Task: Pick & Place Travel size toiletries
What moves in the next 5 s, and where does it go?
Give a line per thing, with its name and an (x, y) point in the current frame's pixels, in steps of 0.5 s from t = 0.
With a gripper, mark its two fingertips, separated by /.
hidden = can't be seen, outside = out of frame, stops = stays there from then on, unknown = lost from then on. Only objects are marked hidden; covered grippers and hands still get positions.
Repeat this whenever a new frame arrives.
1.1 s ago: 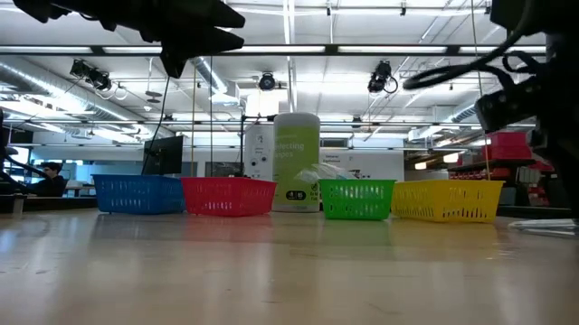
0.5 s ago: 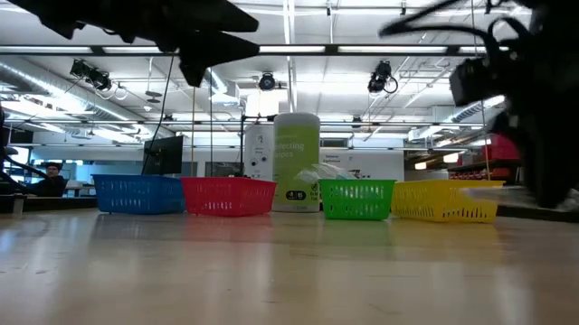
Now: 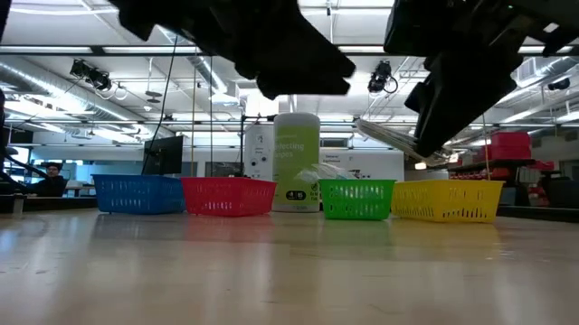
clear-wrapped white toiletry packet: (403, 143) (394, 135) (385, 143) (349, 170) (266, 131) (238, 141) (237, 168) hidden hidden hidden hidden
robot's left gripper: (345, 86)/(349, 70) (368, 134)/(379, 124) (361, 145)/(364, 142) (329, 171)/(330, 169) (251, 132)/(251, 132) (221, 134)/(223, 135) (230, 163)/(232, 164) (220, 185)/(222, 186) (225, 189)/(228, 190) (228, 185)/(235, 185) (210, 93)/(211, 92)
robot's right gripper: (422, 156)/(418, 158) (394, 139)/(390, 142) (393, 138)/(387, 143) (410, 150)/(399, 156) (436, 172)/(426, 174) (431, 169)/(422, 172) (431, 168)/(421, 172) (429, 167)/(420, 171) (429, 167)/(419, 171) (428, 166)/(420, 170) (466, 52)/(463, 55)

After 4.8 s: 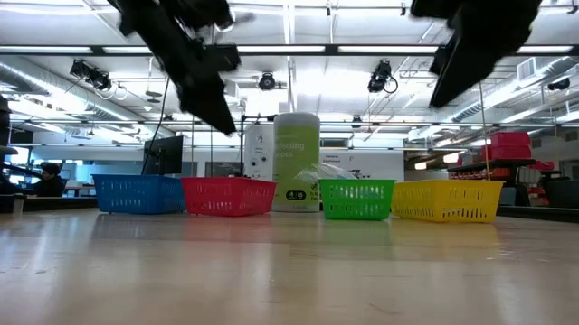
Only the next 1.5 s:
robot's left gripper: (232, 139)/(235, 137) (172, 47)/(172, 47) (138, 51)/(138, 51) (145, 62)/(145, 62)
robot's right gripper: (438, 111)/(433, 117) outside (511, 2)/(511, 2) (521, 27)/(521, 27)

